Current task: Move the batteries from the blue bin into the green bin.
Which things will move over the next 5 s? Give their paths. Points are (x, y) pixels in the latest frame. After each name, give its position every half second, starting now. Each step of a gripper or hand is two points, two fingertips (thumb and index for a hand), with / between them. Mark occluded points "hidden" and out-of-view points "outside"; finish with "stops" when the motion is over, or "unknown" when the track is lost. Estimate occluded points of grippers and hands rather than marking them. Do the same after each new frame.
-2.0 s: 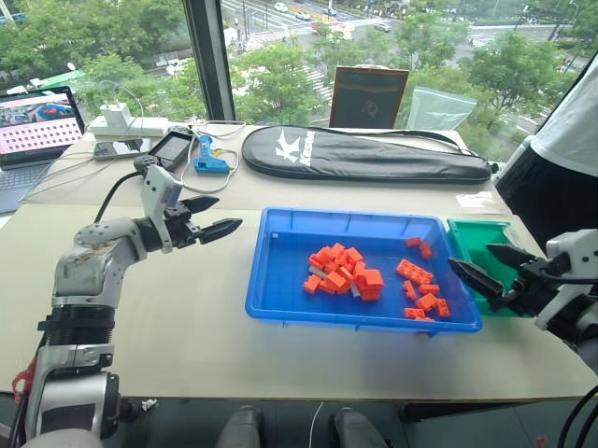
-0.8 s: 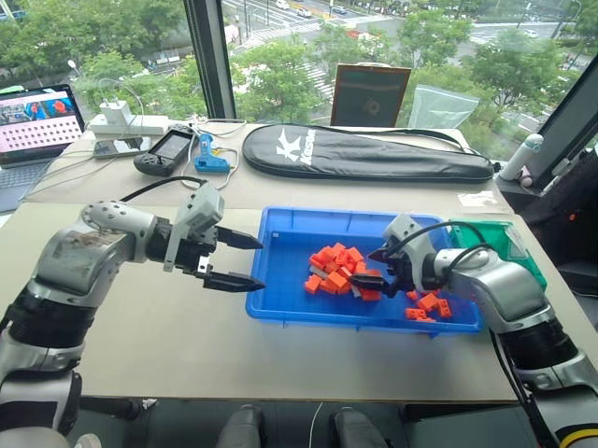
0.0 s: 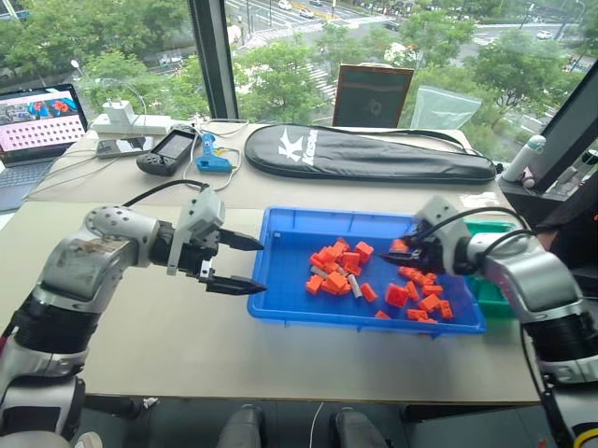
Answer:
grey battery: (354, 286) (350, 285) (352, 285) (351, 284) (351, 284) (374, 261) (486, 251) (493, 278) (487, 283) stops
small orange block: (400, 246) (413, 241) hidden (415, 243) (413, 243) hidden (413, 243) stops
left gripper: (264, 247)/(267, 288) (268, 249)/(271, 289) (268, 244)/(270, 284) (267, 238)/(272, 278) (272, 232)/(278, 271) (274, 230)/(281, 270) (293, 226)/(298, 267) (298, 226)/(303, 266) (290, 231)/(296, 271) (279, 236)/(285, 276) (278, 233)/(284, 273)
right gripper: (397, 242)/(379, 256) (407, 239)/(393, 245) (371, 239)/(346, 266) (352, 258)/(333, 288) (350, 273)/(340, 289) (373, 255)/(367, 266) (484, 245)/(478, 257) (502, 244)/(495, 263) (450, 233)/(427, 260) (334, 265)/(316, 295) (329, 271)/(315, 292)

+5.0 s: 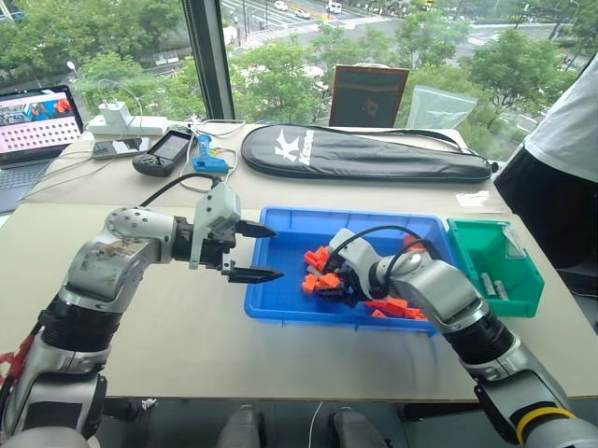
grey battery: (317, 273) (343, 262) (338, 271) (332, 281) (330, 287) (326, 287) (325, 287) (339, 281) (431, 225) hidden hidden
square orange block: (329, 281) (357, 272) (356, 280) (351, 288) (349, 293) (343, 297) stops
right gripper: (329, 271)/(315, 292) (360, 256)/(348, 280) (360, 264)/(347, 291) (356, 270)/(343, 302) (360, 270)/(343, 307) (342, 253)/(330, 284) (323, 273)/(316, 294) (330, 270)/(326, 283) (424, 219)/(420, 228) (437, 216)/(427, 234) (392, 215)/(372, 245)
human hand: outside outside outside outside (533, 152)/(530, 166) (577, 174)/(573, 184) outside outside outside outside outside

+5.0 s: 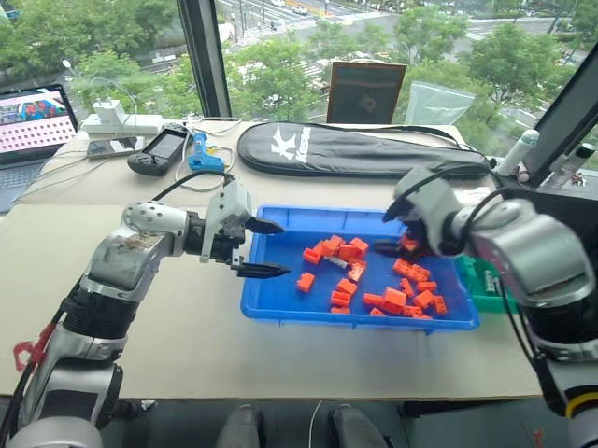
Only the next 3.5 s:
grey battery: (489, 282) hidden (491, 284) (494, 286) (503, 289) (497, 287) (497, 287) hidden
grey battery: (337, 261) (339, 263) (336, 264) (335, 267) (448, 224) (492, 245) (491, 273) hidden
small orange block: (315, 257) (314, 256) (313, 256) (288, 259) (296, 260) stops
left gripper: (285, 231)/(291, 270) (280, 229)/(287, 268) (276, 228)/(284, 268) (275, 229)/(283, 268) (290, 224)/(297, 263) (277, 209)/(290, 246) (262, 193)/(279, 227) (238, 194)/(261, 223)
right gripper: (392, 215)/(372, 245) (356, 239)/(342, 266) (332, 257)/(320, 277) (340, 260)/(335, 272) (447, 218)/(445, 230) (481, 215)/(467, 230) (471, 214)/(444, 230) (460, 235)/(429, 247)

